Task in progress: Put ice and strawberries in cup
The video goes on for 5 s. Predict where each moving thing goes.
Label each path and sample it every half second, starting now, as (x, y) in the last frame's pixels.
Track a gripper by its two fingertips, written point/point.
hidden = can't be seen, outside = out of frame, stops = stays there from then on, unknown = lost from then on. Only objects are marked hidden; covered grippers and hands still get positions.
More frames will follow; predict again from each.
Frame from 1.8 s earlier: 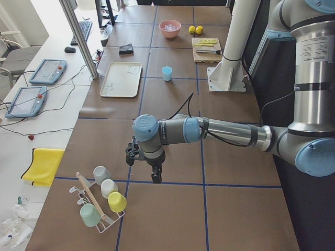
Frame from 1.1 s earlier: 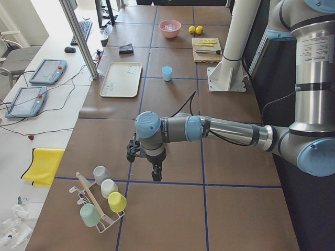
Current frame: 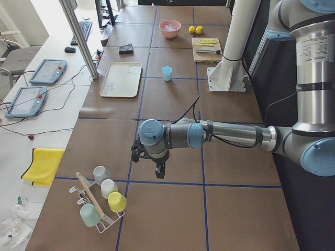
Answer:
clear ice cube: (171, 27) (171, 27) (171, 27) (171, 27) (171, 27) (171, 27) (171, 27) (171, 26) (171, 25) (170, 27) (169, 34)
right gripper: outside (172, 10)/(168, 6) (172, 14)/(168, 10) (173, 20)/(169, 15) (174, 25)/(169, 21) (174, 27)/(169, 23) (173, 28)/(169, 24) (173, 27)/(169, 24) (172, 26)/(170, 23) (171, 28)/(170, 26) (169, 35)/(169, 33)

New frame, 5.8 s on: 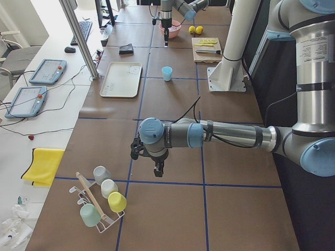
clear ice cube: (166, 46) (169, 58) hidden hidden hidden hidden hidden hidden hidden hidden hidden
right gripper: (166, 46)/(166, 44) (169, 58)/(169, 56) (168, 61)/(168, 58) (166, 62)/(167, 59) (165, 64)/(166, 60) (163, 50)/(165, 46) (161, 35)/(165, 30) (164, 31)/(168, 27) (166, 30)/(171, 26) stops

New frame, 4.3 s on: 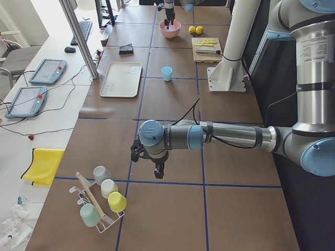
clear ice cube: (169, 28) (169, 28) (168, 28) (168, 26) (168, 25) (168, 35) (169, 47) (169, 59) (167, 64) hidden hidden
right gripper: (167, 29)/(172, 25) (167, 29)/(171, 26) (167, 29)/(170, 27) (167, 27)/(170, 25) (167, 25)/(169, 24) (167, 36)/(169, 34) (168, 48)/(170, 46) (168, 60)/(171, 58) (166, 65)/(169, 63) (164, 61)/(168, 59) (163, 57)/(168, 54)

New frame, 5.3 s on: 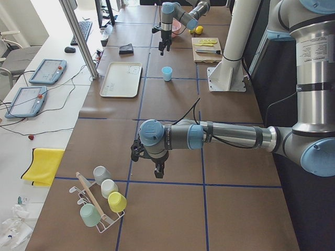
clear ice cube: hidden hidden (167, 27) (167, 27) (167, 27) (167, 27) (167, 27) (167, 27) (167, 29) (166, 37) (166, 44)
right gripper: (162, 55)/(168, 51) (163, 43)/(167, 39) (165, 30)/(166, 27) (166, 26)/(166, 22) (167, 26)/(167, 23) (167, 28)/(167, 24) (167, 29)/(167, 25) (167, 29)/(167, 26) (167, 30)/(167, 27) (166, 38)/(167, 35) (166, 45)/(167, 43)

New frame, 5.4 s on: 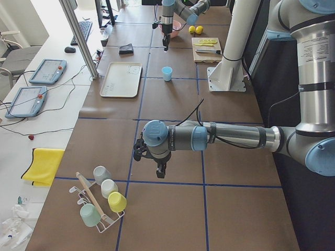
clear ice cube: (165, 51) (167, 60) (169, 67) hidden hidden hidden hidden hidden hidden hidden hidden
left gripper: (161, 178)/(160, 174) (161, 178)/(160, 174) (161, 178)/(160, 173) (161, 177)/(160, 173) (161, 176)/(160, 172) (162, 160)/(160, 156) (164, 150)/(163, 146) (166, 145)/(165, 141) (165, 146)/(164, 142) (164, 147)/(163, 142) (163, 143)/(165, 140)
right gripper: (165, 51)/(166, 49) (167, 61)/(168, 59) (168, 66)/(169, 63) (165, 60)/(167, 58) (162, 55)/(166, 52) (165, 41)/(167, 37) (168, 32)/(168, 29) (169, 29)/(169, 26) stops

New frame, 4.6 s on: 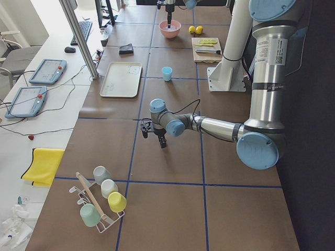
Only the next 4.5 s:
left gripper: (164, 147)/(163, 142) (162, 142)/(166, 139) (162, 121)/(165, 118) (161, 98)/(164, 95) (162, 81)/(164, 79) (164, 76)/(166, 74) (166, 70)/(168, 69) (164, 76)/(166, 74) (162, 83)/(163, 81) (161, 88)/(162, 85)
right gripper: (169, 28)/(170, 25) (169, 28)/(170, 25) (169, 27)/(170, 24) (169, 25)/(170, 22) (169, 24)/(170, 21) (169, 24)/(170, 21) (170, 24)/(170, 21) (168, 20)/(169, 17) (167, 16)/(167, 13) (166, 14)/(166, 11)

